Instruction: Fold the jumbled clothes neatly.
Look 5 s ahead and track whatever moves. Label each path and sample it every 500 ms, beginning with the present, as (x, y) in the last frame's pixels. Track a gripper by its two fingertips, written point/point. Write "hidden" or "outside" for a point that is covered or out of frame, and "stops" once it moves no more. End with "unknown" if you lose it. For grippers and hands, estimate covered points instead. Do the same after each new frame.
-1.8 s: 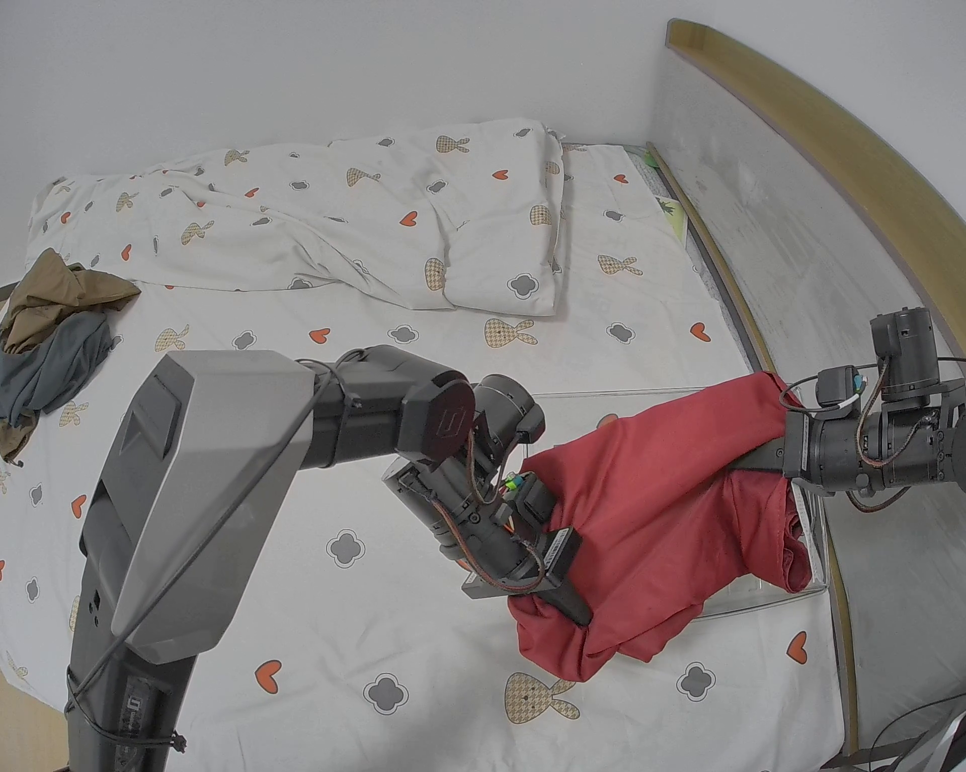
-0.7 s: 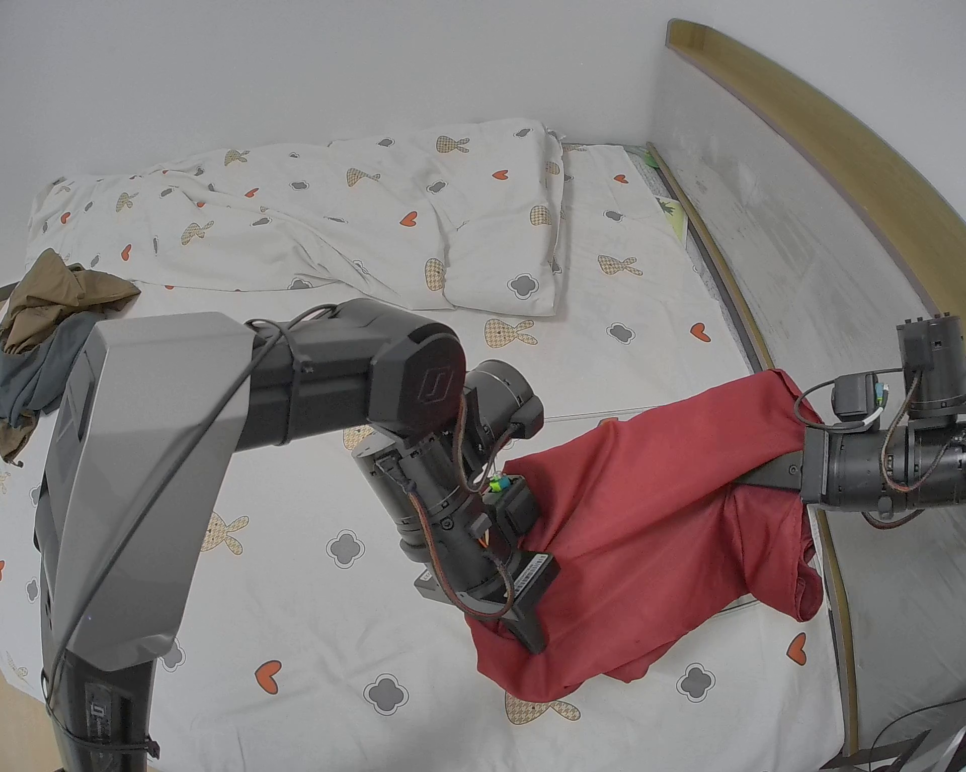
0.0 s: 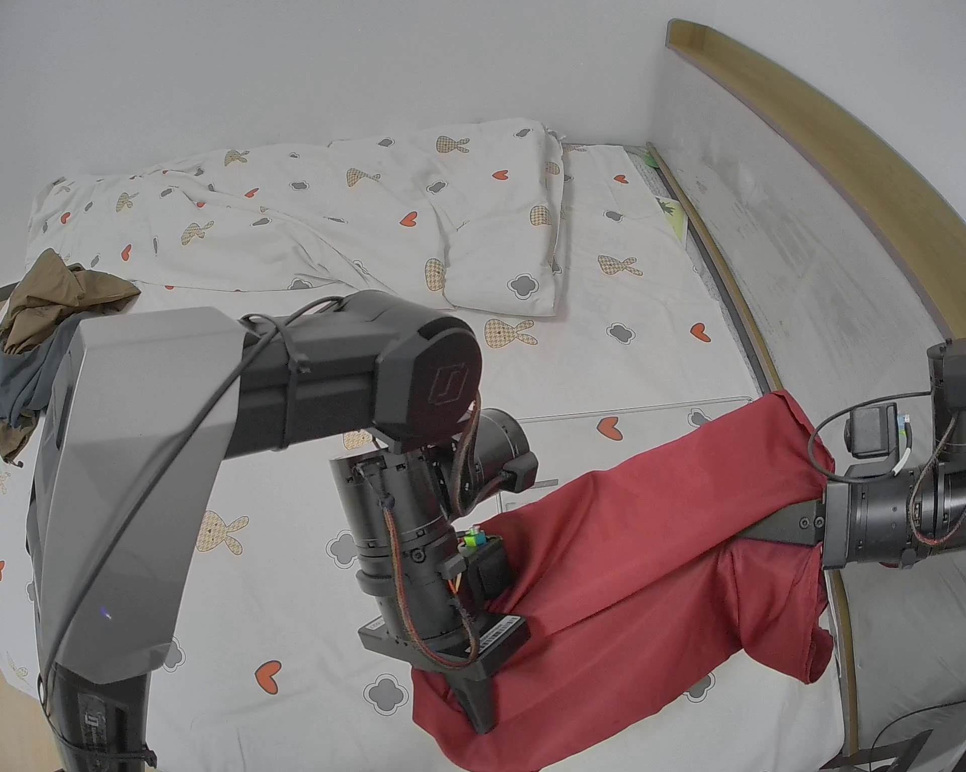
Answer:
red shorts: (625, 585) (613, 603) (652, 565) (656, 533) (660, 500) (658, 500) (654, 516) (650, 527) (645, 529) stops
robot's left gripper: (465, 717)/(479, 722) (445, 728)/(459, 737) (553, 604)/(567, 616) (581, 561)/(594, 571) (601, 535)/(614, 543) (589, 533)/(601, 539) (583, 549)/(594, 555) (553, 531)/(625, 574) (539, 478)/(622, 523) (562, 481)/(649, 522) (581, 526)/(659, 564)
robot's right gripper: (737, 507)/(742, 507) (727, 539)/(732, 538) (724, 546)/(729, 545) (739, 493)/(743, 493) (746, 447)/(752, 448) (730, 453)/(736, 454) (715, 483)/(721, 483) (692, 485)/(736, 488) (703, 466)/(750, 470) (740, 425)/(788, 430) (721, 438)/(756, 451)

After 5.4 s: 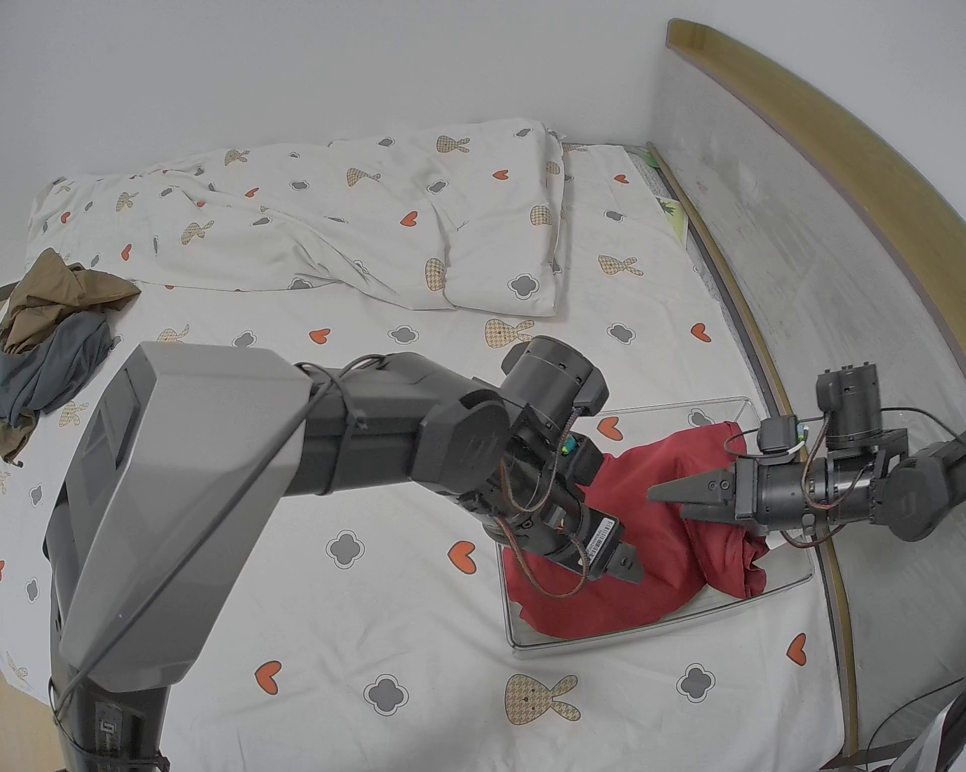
robot's left gripper: (561, 535)/(636, 570) (527, 522)/(600, 555) (530, 510)/(607, 545) (560, 461)/(658, 501) (318, 461)/(440, 524) (81, 530)/(176, 587) (19, 596)/(94, 617) (5, 648)/(64, 657) (41, 644)/(106, 673) (49, 649)/(118, 689) (49, 649)/(117, 690)
robot's right gripper: (649, 490)/(683, 509) (681, 469)/(714, 487) (688, 454)/(714, 479) (745, 425)/(749, 450) (823, 505)/(839, 496) (853, 615)/(894, 579) (865, 676)/(908, 621) (887, 673)/(934, 618) (901, 654)/(951, 612) (908, 648)/(959, 611) (908, 648)/(959, 611)

